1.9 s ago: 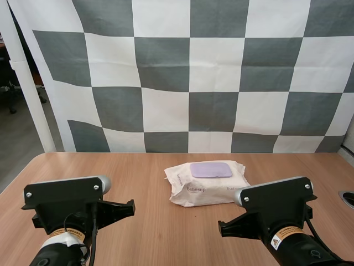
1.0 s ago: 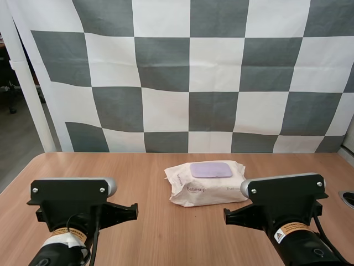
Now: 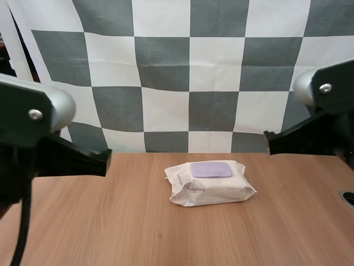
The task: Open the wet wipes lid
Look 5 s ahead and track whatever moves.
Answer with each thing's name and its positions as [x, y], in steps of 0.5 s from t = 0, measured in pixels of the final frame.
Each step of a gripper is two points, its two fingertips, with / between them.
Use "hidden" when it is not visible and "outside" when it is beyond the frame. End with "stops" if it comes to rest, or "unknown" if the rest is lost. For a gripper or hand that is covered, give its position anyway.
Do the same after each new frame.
wet wipes pack with purple lid: [210, 183] [210, 183] [210, 183] [210, 183] [210, 183] [211, 183] [213, 183] [217, 183] [219, 187] [221, 191] [220, 192]
robot's left gripper: [61, 108]/[61, 108] [108, 140]/[132, 154] [146, 165]/[167, 183] [159, 167]/[177, 187] [174, 174]/[188, 197] [181, 181]/[193, 203] [190, 187]/[203, 204] [200, 194]/[203, 198] [205, 196]/[206, 197] [200, 192]/[201, 193] [194, 190]/[195, 191]
robot's right gripper: [313, 95]/[313, 95] [271, 142]/[294, 129] [268, 150]/[298, 126] [260, 151]/[288, 128] [260, 149]/[287, 127] [260, 150]/[287, 128] [261, 153]/[289, 130] [245, 170]/[266, 145] [238, 189]/[248, 159] [238, 185]/[245, 155] [228, 186]/[236, 158]

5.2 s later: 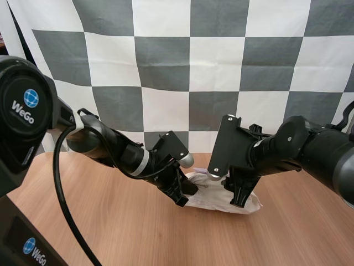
robot's right gripper: [226, 185]/[234, 156] [222, 185]/[230, 158] [221, 174]/[225, 161] [218, 181]/[224, 161] [217, 178]/[221, 166] [218, 172]/[219, 169] [218, 168]/[219, 164] [217, 173]/[219, 169] [221, 178]/[226, 162] [221, 175]/[226, 160] [223, 165]/[223, 163]

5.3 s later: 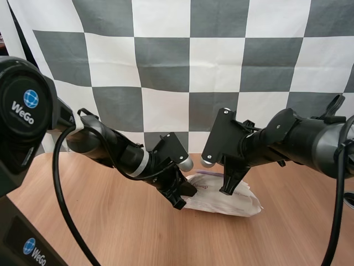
wet wipes pack with purple lid: [220, 193] [220, 193] [220, 193] [221, 191] [220, 191] [221, 191] [221, 192] [221, 193] [221, 193] [222, 193] [215, 200]
robot's left gripper: [193, 192]/[194, 193] [193, 192]/[194, 193] [194, 192]/[194, 193] [194, 192]/[194, 193] [194, 192]/[194, 193] [194, 193]/[195, 193] [194, 192]/[194, 192] [194, 189]/[194, 190] [193, 189]/[193, 190] [194, 190]/[194, 190] [193, 168]/[202, 191]
robot's right gripper: [222, 161]/[222, 161] [222, 183]/[227, 167] [222, 175]/[227, 160] [221, 173]/[223, 167] [222, 160]/[222, 160] [217, 155]/[217, 155] [215, 164]/[215, 163] [212, 169]/[212, 169] [213, 181]/[213, 181] [222, 144]/[222, 144] [235, 127]/[235, 127]

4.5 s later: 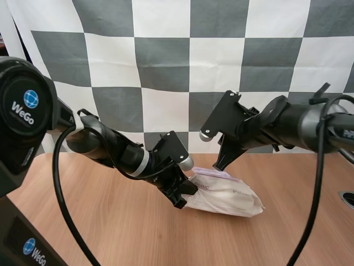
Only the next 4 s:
wet wipes pack with purple lid: [222, 193] [215, 200] stops
robot's left gripper: [194, 190]/[194, 190] [193, 168]/[202, 191] [186, 136]/[198, 165] [166, 108]/[169, 111] [113, 114]/[113, 114] [98, 155]/[98, 155] [101, 166]/[101, 166] [108, 190]/[108, 190] [108, 190]/[108, 190]
robot's right gripper: [222, 144]/[222, 144] [235, 127]/[235, 127] [250, 103]/[250, 103] [261, 92]/[261, 92] [274, 109]/[274, 109] [255, 166]/[255, 166] [250, 188]/[250, 188] [250, 199]/[250, 199] [250, 199]/[250, 199]

